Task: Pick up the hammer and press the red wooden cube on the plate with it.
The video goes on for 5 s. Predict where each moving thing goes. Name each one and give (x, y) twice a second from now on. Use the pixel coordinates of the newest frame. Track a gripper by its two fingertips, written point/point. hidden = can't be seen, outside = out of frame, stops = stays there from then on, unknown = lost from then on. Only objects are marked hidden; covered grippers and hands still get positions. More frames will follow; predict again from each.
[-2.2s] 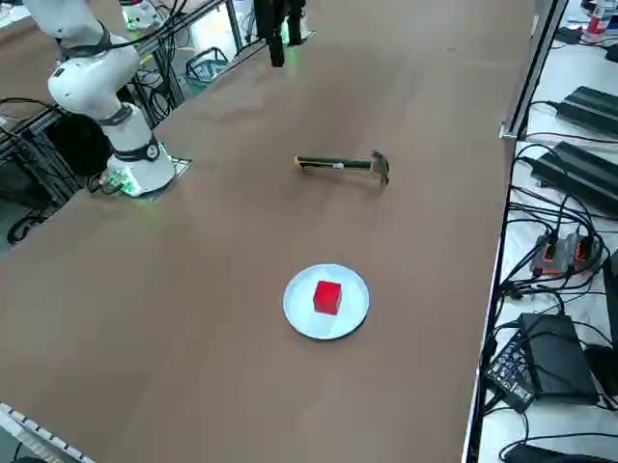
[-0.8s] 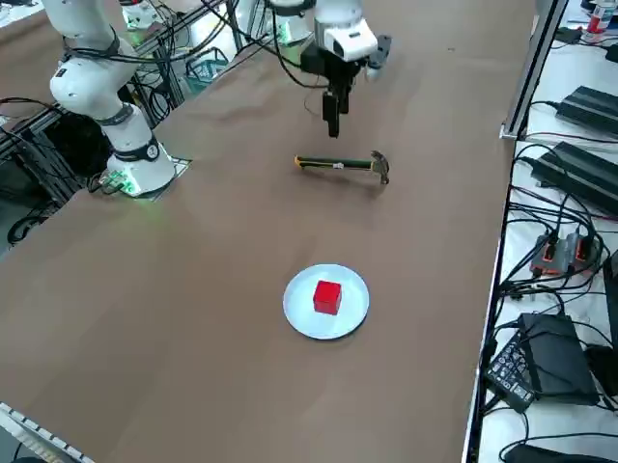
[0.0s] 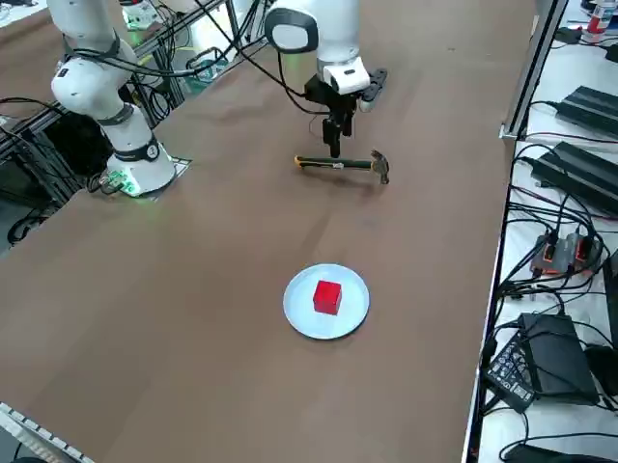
claw hammer with black and yellow handle: (348, 165) (348, 165) (348, 165) (348, 165) (348, 165) (351, 164) (353, 164) (345, 174) (320, 206) (301, 234) (295, 251)
gripper: (343, 159)/(356, 137) (345, 166)/(359, 147) (349, 172)/(363, 153) (354, 176)/(367, 158) (359, 177)/(369, 163) (360, 178)/(367, 170) (368, 176)/(372, 171) (359, 186)/(363, 181) (328, 227)/(333, 221) (305, 258)/(310, 252) (305, 268)/(310, 262)

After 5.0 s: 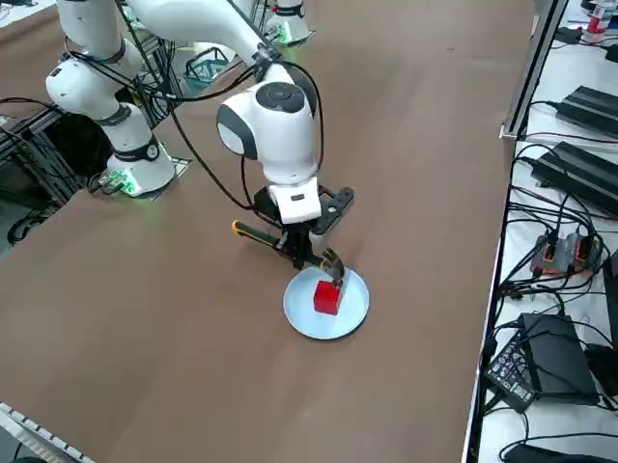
claw hammer with black and yellow handle: (295, 251) (292, 244) (288, 253) (286, 250) (287, 246) (290, 246) (314, 209) (339, 171) (350, 155) (348, 160) (347, 162)
gripper: (305, 268)/(310, 262) (305, 260)/(310, 254) (296, 273)/(301, 267) (300, 266)/(305, 259) (294, 270)/(299, 264) (302, 261)/(307, 255) (342, 188)/(345, 182) (367, 162)/(368, 157) (366, 166)/(368, 162) (363, 171)/(365, 167) (362, 174)/(366, 164)

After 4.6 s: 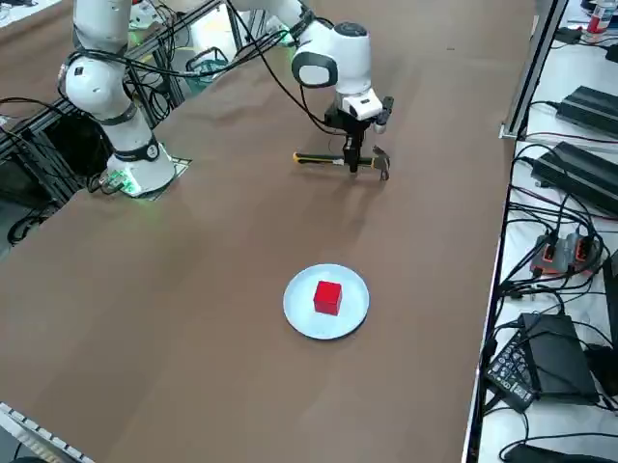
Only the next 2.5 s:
gripper: (363, 172)/(365, 167) (361, 175)/(367, 161) (365, 162)/(375, 142) (355, 119)/(367, 97) (338, 83)/(350, 62) (309, 65)/(325, 43)

